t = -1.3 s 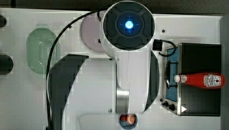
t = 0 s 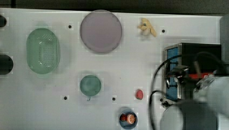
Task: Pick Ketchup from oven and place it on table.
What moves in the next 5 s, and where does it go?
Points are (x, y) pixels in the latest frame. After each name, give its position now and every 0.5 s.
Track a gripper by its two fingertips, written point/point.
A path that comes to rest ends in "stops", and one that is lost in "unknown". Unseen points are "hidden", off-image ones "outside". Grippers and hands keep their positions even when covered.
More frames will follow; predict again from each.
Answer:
red ketchup bottle: (201, 80) (201, 80) (201, 80) (200, 81) (201, 80) (205, 78) (186, 64) (165, 48) hidden hidden hidden
gripper: (181, 100)/(173, 76) (199, 95)/(196, 74) (214, 95)/(214, 75) (206, 92)/(208, 74) (204, 88)/(206, 73) (208, 85)/(209, 72) (213, 74)/(211, 58) (176, 55)/(166, 36) (114, 61)/(101, 48) (114, 79)/(106, 70) (120, 86)/(114, 77)

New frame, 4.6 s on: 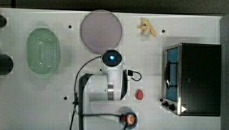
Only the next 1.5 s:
gripper: (116, 85)/(109, 76) (120, 85)/(113, 75) (122, 76)/(114, 63) (129, 65)/(116, 46)

